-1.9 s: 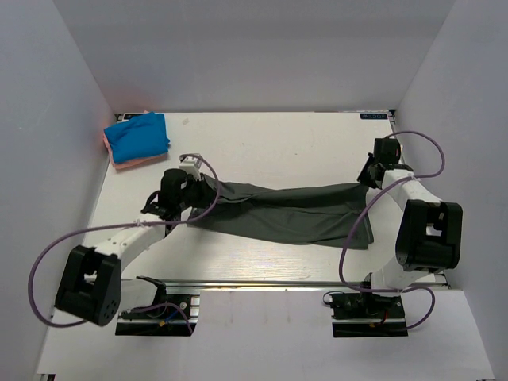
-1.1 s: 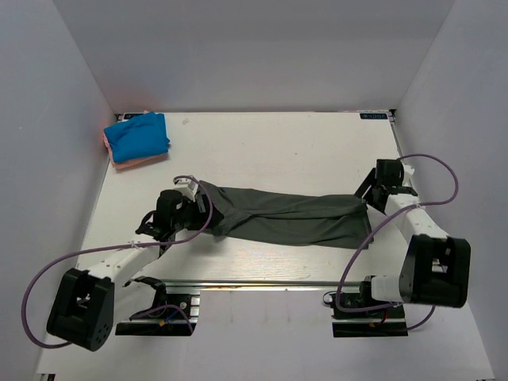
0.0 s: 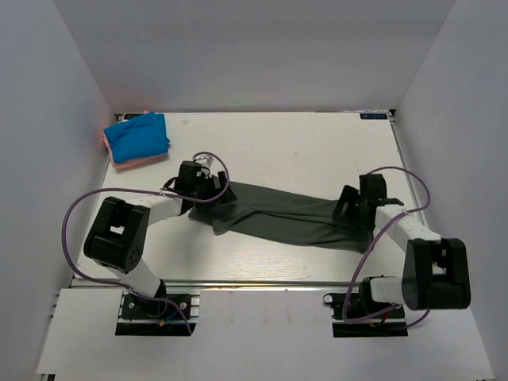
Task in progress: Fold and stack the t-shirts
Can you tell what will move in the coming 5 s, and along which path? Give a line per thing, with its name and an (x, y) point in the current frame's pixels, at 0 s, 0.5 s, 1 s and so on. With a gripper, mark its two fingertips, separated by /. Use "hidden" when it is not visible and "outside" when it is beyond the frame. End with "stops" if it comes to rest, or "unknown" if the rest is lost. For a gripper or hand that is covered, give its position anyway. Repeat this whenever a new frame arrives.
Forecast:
dark grey t-shirt: (282, 216) (280, 209) (280, 196) (264, 190) (255, 190) (255, 190) (255, 190) (255, 190) (255, 190) (256, 190) (256, 186)
robot's left gripper: (215, 201)/(235, 198) (216, 184)/(236, 180) (232, 148)/(251, 145) (252, 131)/(267, 128) (256, 130)/(270, 125) (252, 117)/(268, 113) (221, 161)/(242, 162) (219, 240)/(239, 242) (232, 251)/(246, 253) (238, 258)/(242, 259) (243, 256)/(243, 256)
robot's right gripper: (335, 214)/(357, 223) (339, 206)/(362, 215) (314, 211)/(334, 217) (264, 236)/(282, 235) (251, 262)/(270, 256) (252, 246)/(272, 238) (273, 250)/(296, 247) (274, 253)/(297, 252) (272, 253)/(292, 253) (279, 255)/(282, 255) (280, 251)/(280, 251)

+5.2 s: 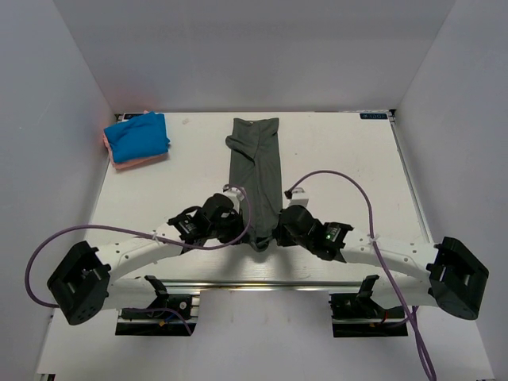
dark grey t-shirt: (256, 182) (256, 174) (256, 166) (255, 165) (255, 164) (255, 164) (255, 164) (255, 164) (255, 165) (256, 177) (256, 200)
robot's left gripper: (248, 238)/(248, 238) (238, 205)/(238, 205) (238, 179)/(238, 179) (237, 170)/(237, 170) (232, 165)/(240, 163) (218, 152)/(238, 145) (221, 194)/(240, 192) (226, 200)/(242, 200) (233, 203)/(234, 203) (232, 214)/(232, 214) (229, 217)/(229, 217)
robot's right gripper: (274, 233)/(274, 233) (276, 201)/(276, 201) (275, 177)/(275, 177) (273, 168)/(273, 168) (266, 162)/(275, 162) (265, 149)/(285, 151) (272, 190)/(292, 190) (269, 197)/(288, 198) (275, 199)/(279, 200) (282, 212)/(282, 212) (287, 223)/(287, 223)

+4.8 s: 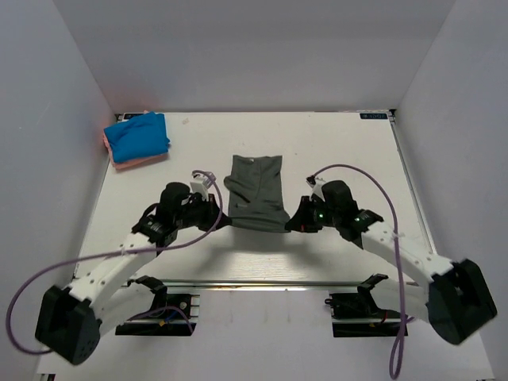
robot's left gripper: (230, 220)/(230, 220) (229, 207)/(229, 207) (231, 179)/(231, 179) (233, 171)/(233, 171) (226, 168)/(235, 166) (217, 163)/(238, 158) (239, 167)/(256, 165) (237, 170)/(254, 167) (230, 156)/(249, 154) (215, 184)/(235, 182) (230, 190)/(240, 189)
robot's right gripper: (286, 226)/(286, 226) (286, 211)/(286, 211) (284, 186)/(284, 186) (284, 181)/(284, 181) (277, 176)/(285, 178) (270, 159)/(289, 164) (260, 167)/(275, 171) (264, 169)/(277, 175) (269, 163)/(284, 166) (291, 195)/(310, 196) (300, 208)/(319, 209)

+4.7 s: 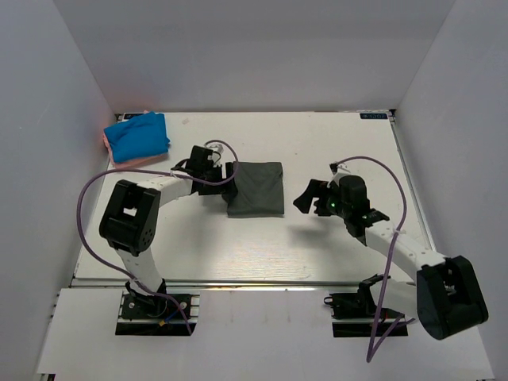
dark grey t-shirt: (256, 190) (261, 189) (258, 187) (231, 169) (193, 147) (170, 129) (154, 128) (140, 130) (135, 133) stops
robot's left gripper: (218, 192)/(237, 191) (235, 190)/(242, 189) (244, 188)/(244, 188) (223, 160)/(223, 160) (185, 136)/(185, 136) (164, 109)/(164, 109) (141, 112)/(141, 112) (117, 126)/(117, 126) (107, 130)/(108, 130) (96, 139)/(119, 132) (95, 111)/(119, 101)
robot's right gripper: (295, 201)/(314, 202) (301, 208)/(321, 210) (305, 211)/(325, 213) (308, 209)/(330, 212) (311, 211)/(333, 213) (313, 209)/(335, 212) (312, 204)/(335, 208) (311, 203)/(333, 206) (310, 202)/(333, 205) (309, 201)/(331, 204) (308, 198)/(330, 200)

